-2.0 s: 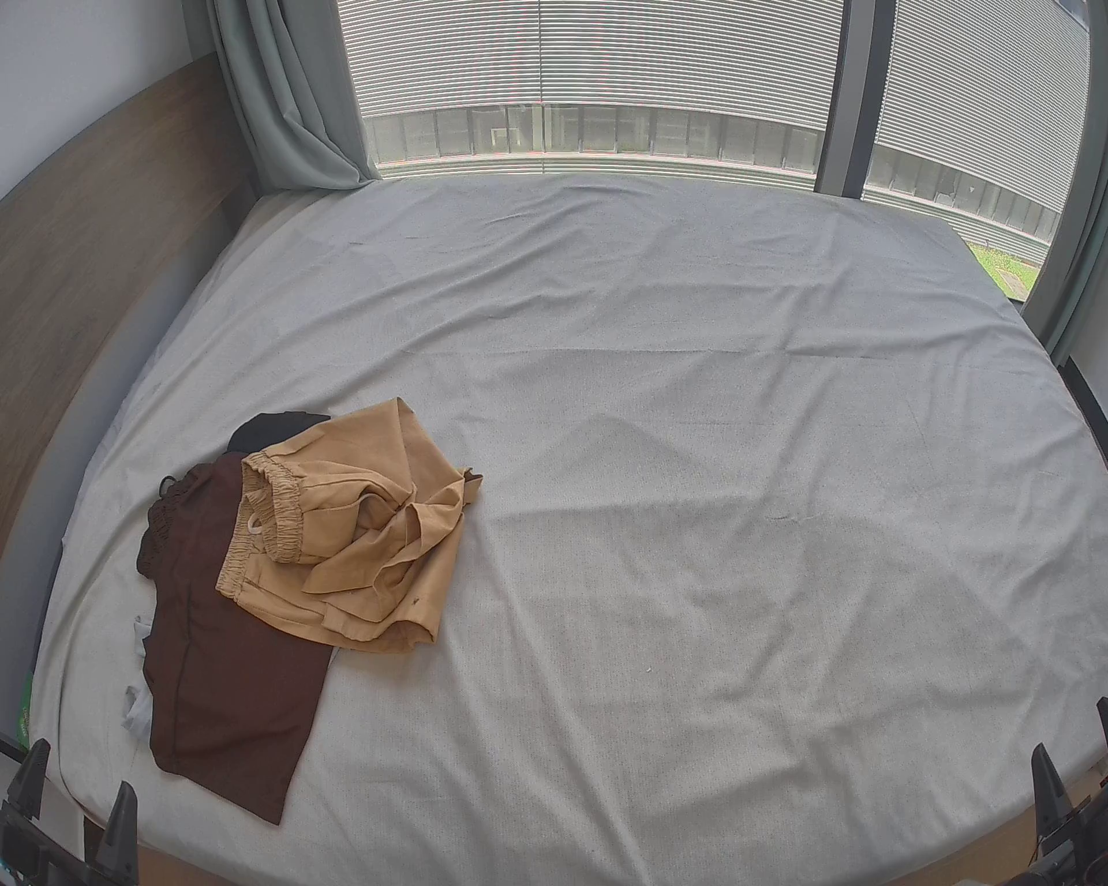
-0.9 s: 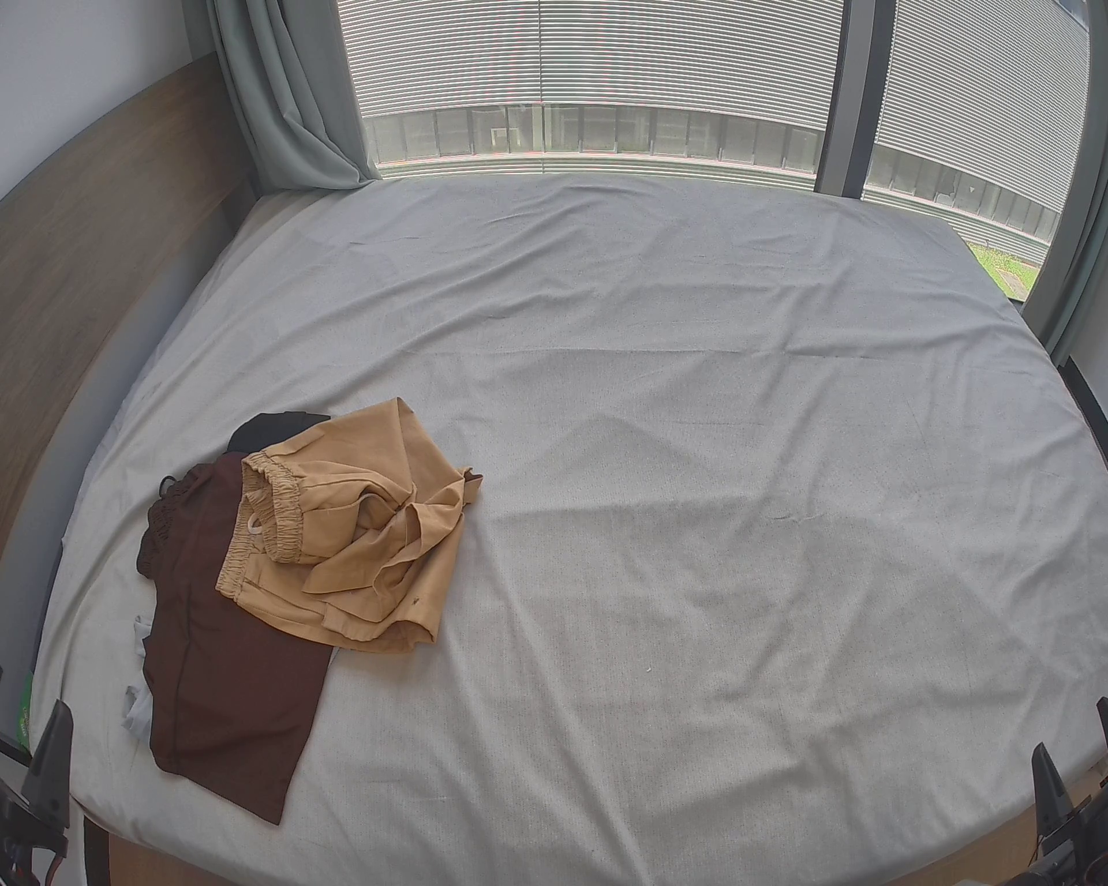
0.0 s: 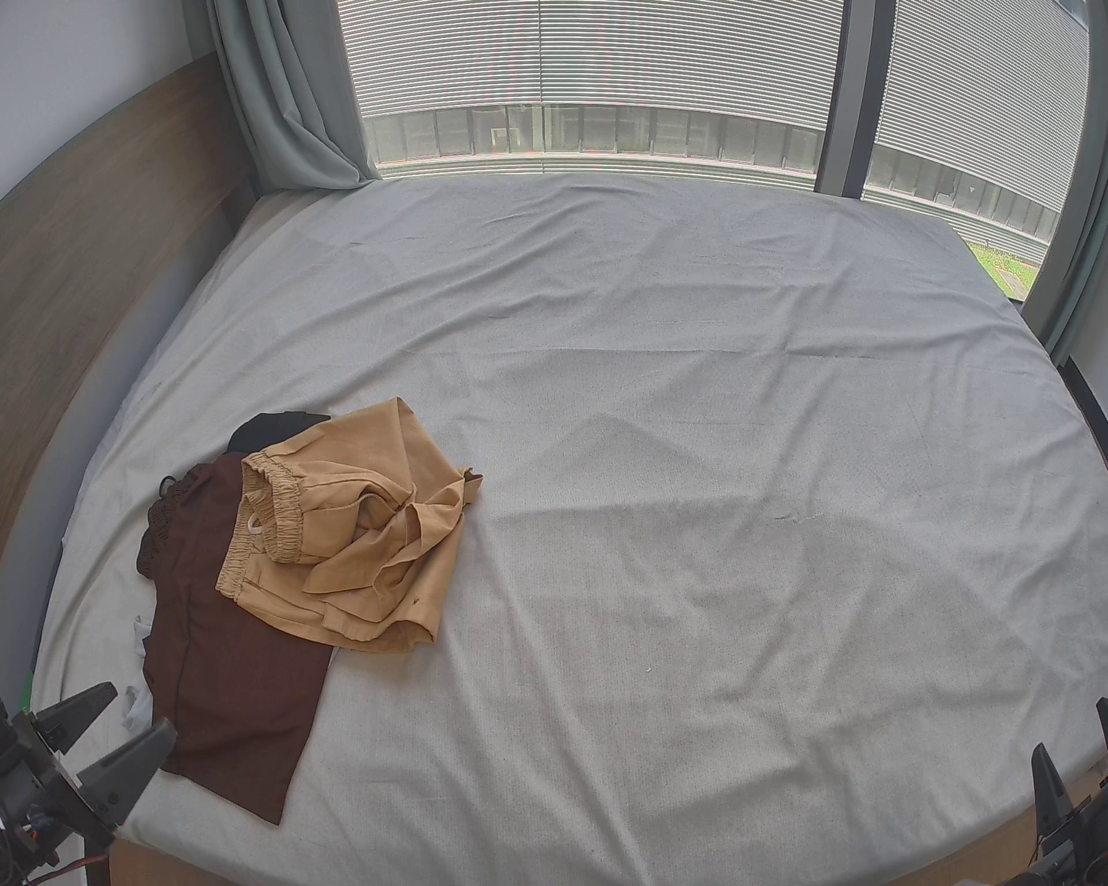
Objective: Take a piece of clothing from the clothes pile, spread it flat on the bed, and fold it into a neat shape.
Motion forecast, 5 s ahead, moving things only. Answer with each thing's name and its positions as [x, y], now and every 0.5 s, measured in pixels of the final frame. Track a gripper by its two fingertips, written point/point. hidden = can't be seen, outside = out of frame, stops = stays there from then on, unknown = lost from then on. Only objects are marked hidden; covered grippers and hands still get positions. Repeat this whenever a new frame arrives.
robot's left gripper: [114, 688]/[168, 726] [152, 629]/[197, 648] [189, 579]/[233, 583] [201, 543]/[243, 537] [224, 520]/[266, 508] [238, 511]/[280, 497] [256, 516]/[297, 502] [275, 505]/[315, 490] [305, 504]/[345, 487] [314, 506]/[353, 490] [333, 508]/[335, 507]

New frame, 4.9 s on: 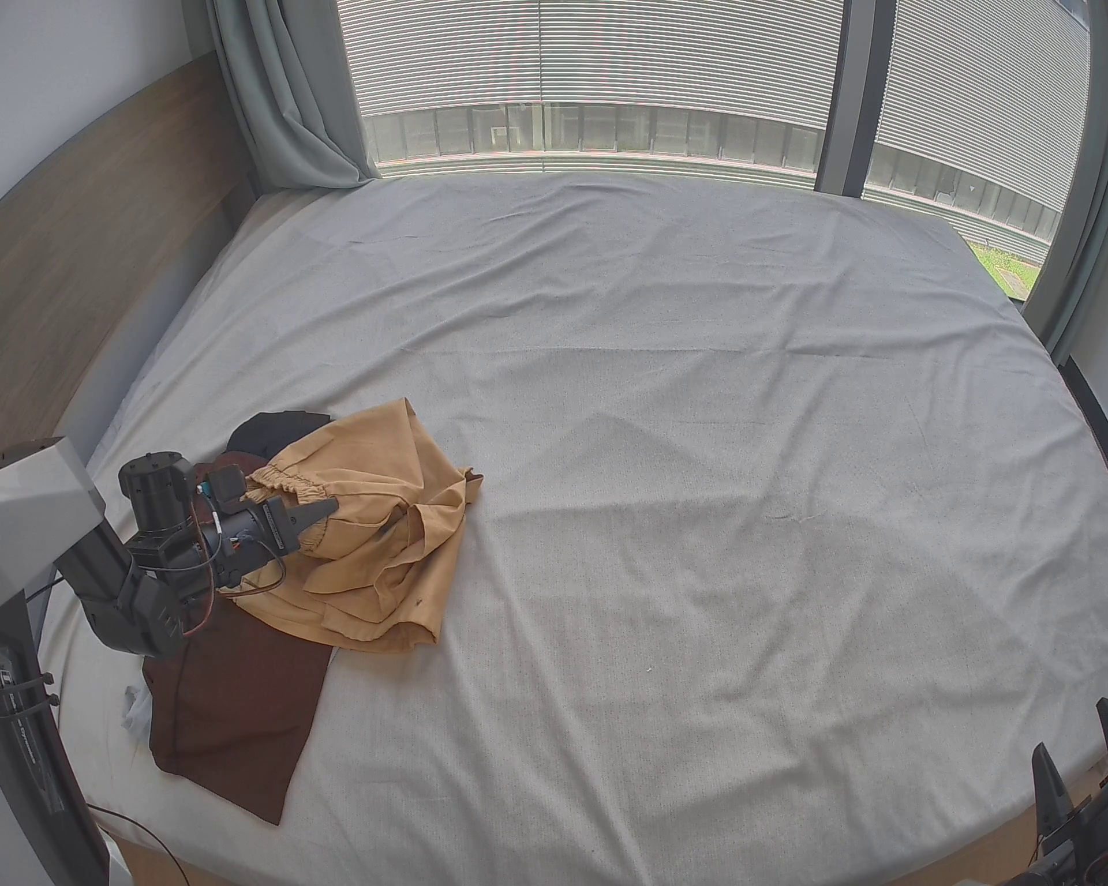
tan drawstring shorts: [357, 531] [360, 531] [365, 531] [372, 531] [376, 531] [381, 530] [388, 530] [402, 530] [443, 526] [515, 541] [605, 592]
robot's left gripper: [334, 507]/[336, 506] [320, 506]/[322, 505] [300, 499]/[301, 497] [307, 497]/[308, 495] [311, 467]/[312, 464] [326, 439]/[327, 435] [356, 434]/[357, 430] [385, 422]/[386, 417] [451, 390]/[451, 385] [537, 369]/[538, 363] [686, 437]/[689, 432]

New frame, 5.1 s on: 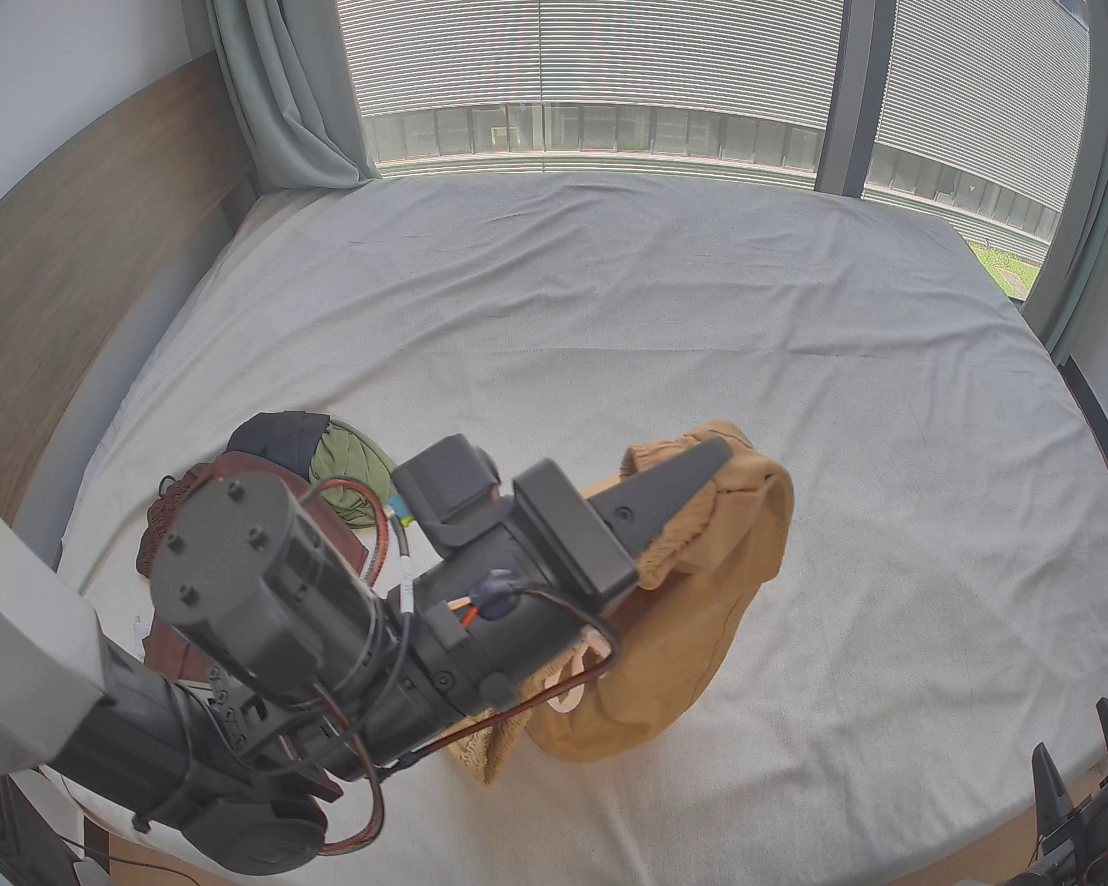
tan drawstring shorts: [623, 604] [725, 616] [766, 571] [718, 519] [598, 592] [590, 604] [576, 604] [561, 602] stops
robot's left gripper: [720, 456]/[723, 451] [859, 450]/[864, 446] [900, 183]/[902, 172] [756, 262]/[758, 253] [556, 473]/[558, 470] [490, 517]/[493, 515] [427, 556]/[430, 556] [378, 548]/[381, 549] [369, 528]/[372, 528] [370, 526]/[373, 526] [375, 519]/[378, 519]
robot's right gripper: [1041, 744]/[1100, 701] [1041, 744]/[1101, 700] [1041, 744]/[1100, 701] [1041, 744]/[1100, 701] [1041, 744]/[1101, 701] [1041, 744]/[1101, 700] [1041, 744]/[1101, 701] [1040, 745]/[1100, 700] [1039, 746]/[1100, 700] [1072, 721]/outside [1057, 685]/[1106, 626]

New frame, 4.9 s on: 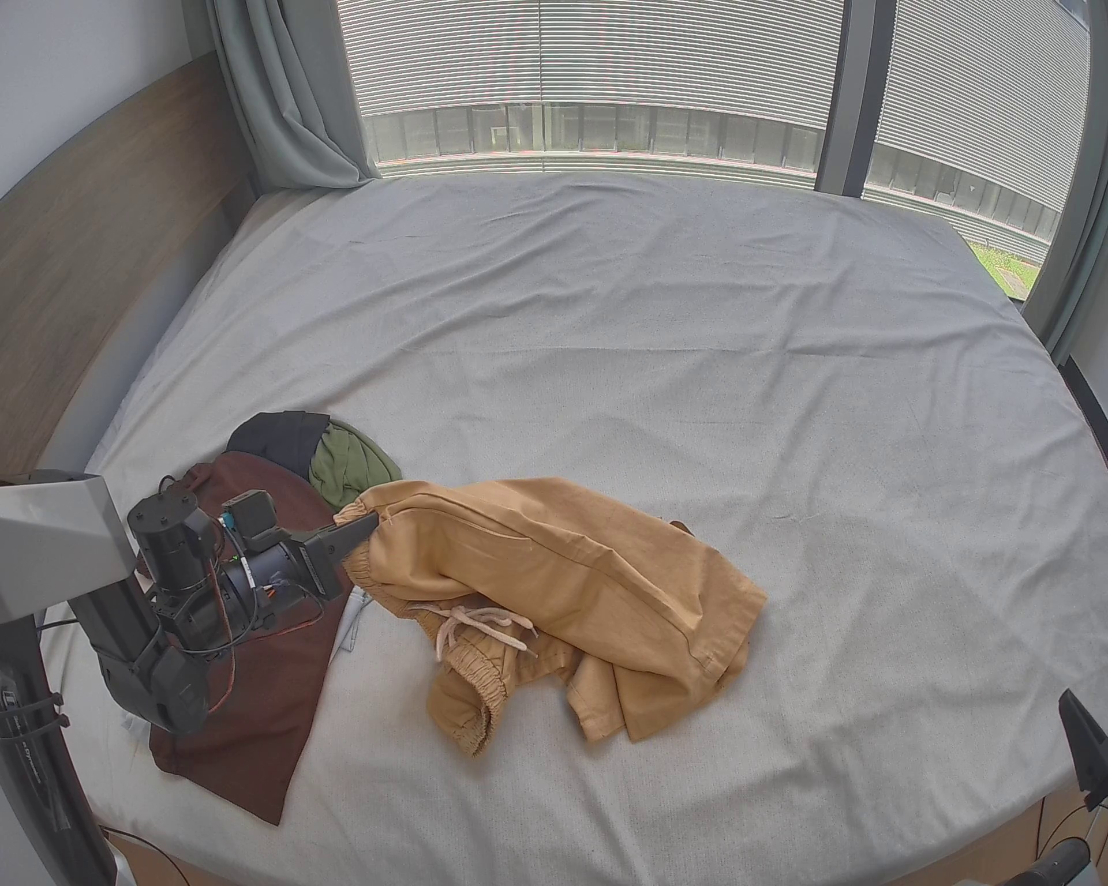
robot's left gripper: [375, 520]/[378, 520] [375, 516]/[378, 516] [377, 519]/[380, 520] [375, 519]/[378, 519] [378, 519]/[381, 519] [377, 512]/[380, 513] [366, 499]/[369, 500] [359, 488]/[362, 489] [359, 488]/[362, 489] [358, 489]/[361, 489] [351, 490]/[353, 491]
robot's right gripper: [1067, 691]/outside [1007, 666]/[1038, 618] [927, 653]/[952, 608] [811, 630]/[849, 592] [754, 611]/[797, 592] [724, 625]/[769, 611] [694, 641]/[737, 638] [682, 670]/[727, 668] [666, 655]/[707, 659] [654, 668]/[694, 670] [663, 653]/[699, 655]

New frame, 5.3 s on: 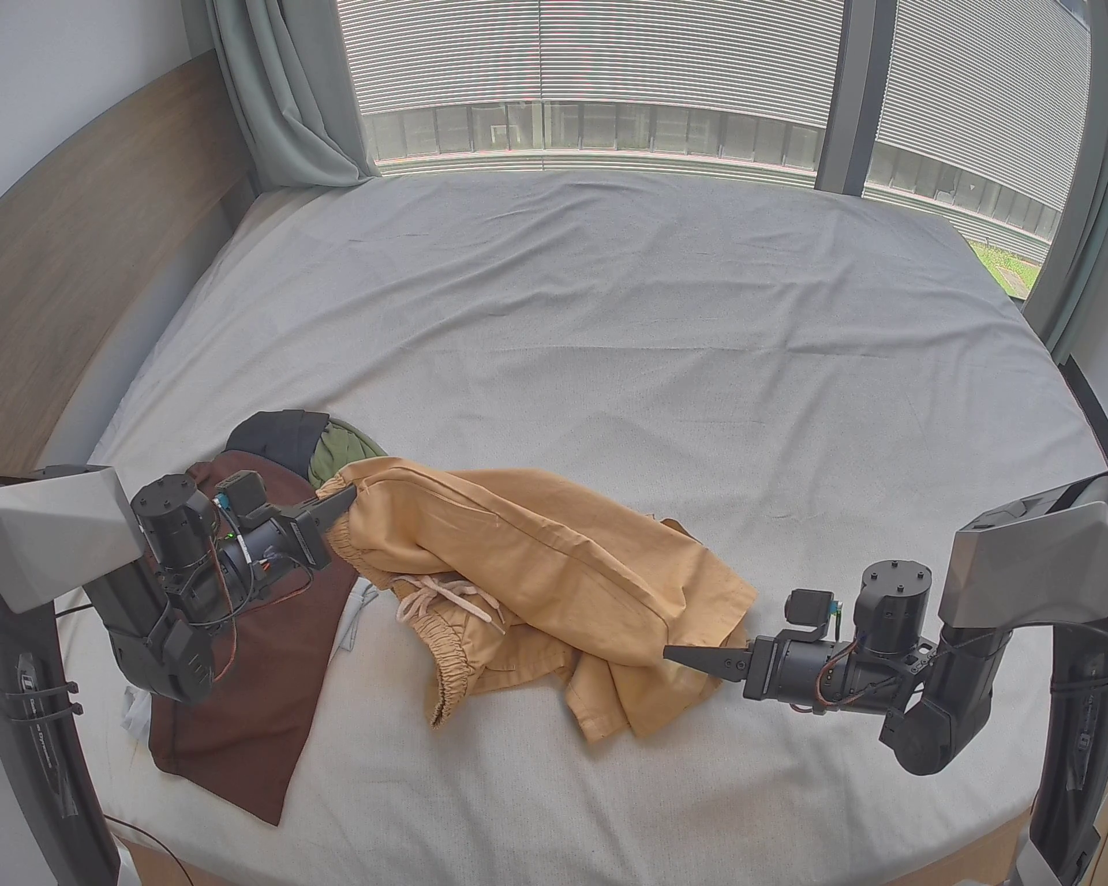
tan drawstring shorts: [542, 583] [546, 583] [551, 583] [545, 583] [545, 583] [545, 583] [542, 580] [540, 576] [541, 568] [542, 560] [542, 553]
robot's left gripper: [351, 492]/[354, 492] [351, 492]/[353, 492] [351, 495]/[354, 495] [351, 495]/[354, 495] [351, 493]/[354, 493] [350, 492]/[353, 492] [352, 493]/[355, 493] [350, 479]/[352, 479] [343, 455]/[346, 455] [340, 443]/[343, 443] [336, 430]/[338, 430]
robot's right gripper: [667, 647]/[696, 648] [704, 629]/[706, 629] [738, 607]/[739, 608] [704, 613]/[725, 615] [673, 613]/[699, 612] [645, 596]/[677, 600] [665, 584]/[667, 584] [690, 533]/[691, 533] [707, 499]/[708, 500] [715, 485]/[716, 486] [733, 462]/[734, 463]

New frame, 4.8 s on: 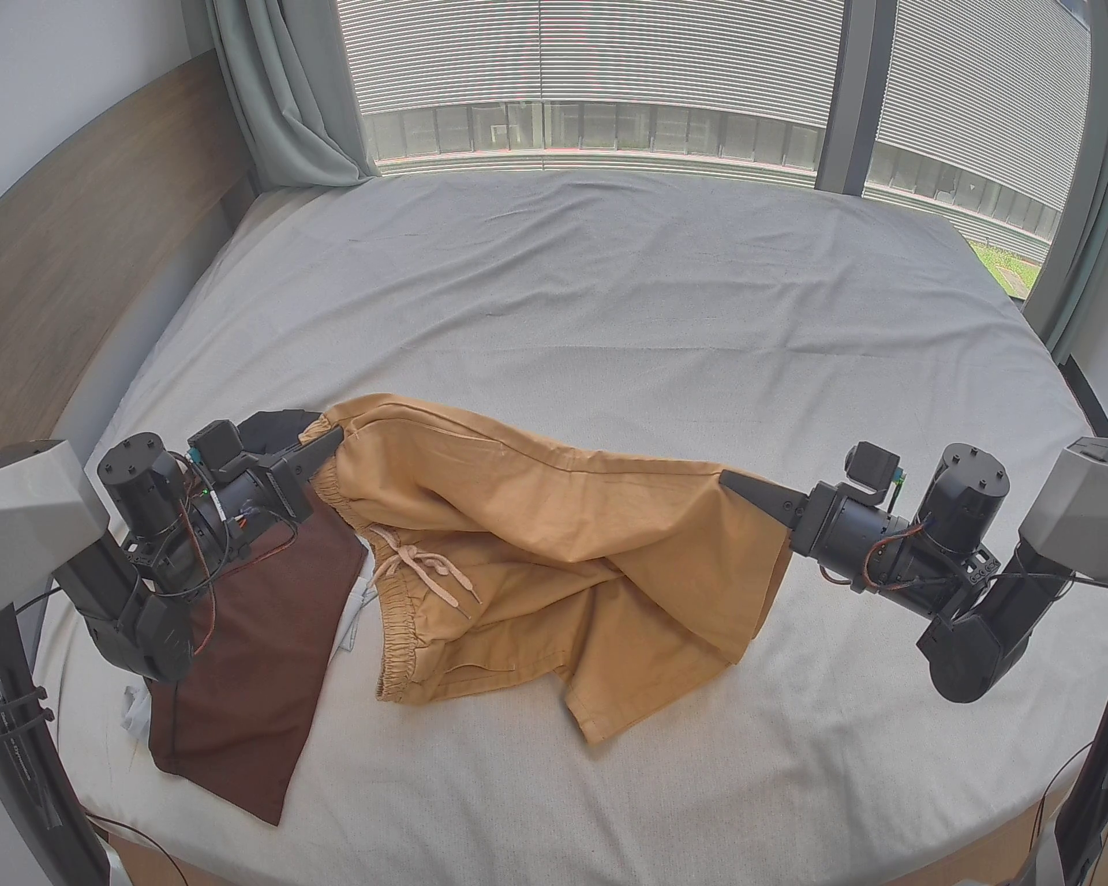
tan drawstring shorts: [542, 556] [542, 549] [544, 540] [545, 540] [547, 540] [547, 540] [546, 532] [547, 523] [550, 518] [552, 512] [551, 507]
robot's left gripper: [337, 435]/[340, 435] [332, 424]/[334, 424] [321, 415]/[324, 415] [310, 410]/[313, 410] [307, 411]/[309, 411] [306, 412]/[309, 412] [310, 416]/[312, 416] [313, 396]/[315, 395] [323, 395]/[325, 394] stops
robot's right gripper: [724, 473]/[725, 473] [744, 452]/[745, 453] [764, 436]/[765, 437] [777, 428]/[778, 429] [793, 421]/[795, 421] [793, 421]/[794, 421] [784, 385]/[785, 386] [767, 359]/[769, 360] [753, 345]/[755, 346] [742, 339]/[743, 340] [729, 326]/[730, 327]

